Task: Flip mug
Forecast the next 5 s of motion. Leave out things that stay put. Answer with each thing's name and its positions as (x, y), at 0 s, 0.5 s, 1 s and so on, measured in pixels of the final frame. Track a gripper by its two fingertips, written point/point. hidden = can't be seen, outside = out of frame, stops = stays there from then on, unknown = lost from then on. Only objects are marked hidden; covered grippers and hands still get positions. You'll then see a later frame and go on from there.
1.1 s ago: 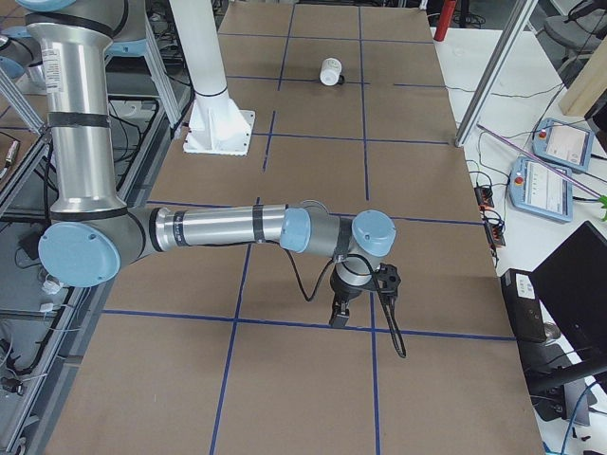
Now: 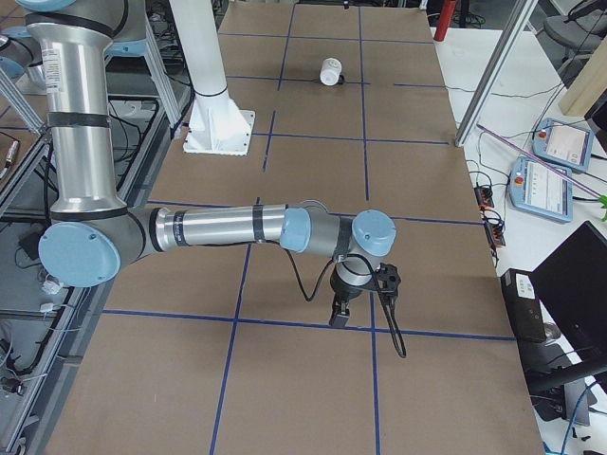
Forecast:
white mug: (331, 72) (331, 72) (331, 72) (331, 72) (331, 72) (331, 72) (332, 73) (334, 75) (339, 82) (341, 95) (337, 113)
left gripper: (346, 9)/(346, 4) (344, 26)/(343, 20) (341, 43)/(340, 37) (339, 52)/(338, 46) (336, 57)/(335, 52) (333, 63)/(332, 58) (332, 66)/(332, 62) (332, 69)/(332, 65) (340, 79)/(339, 75) (344, 95)/(343, 91) (341, 116)/(340, 112)

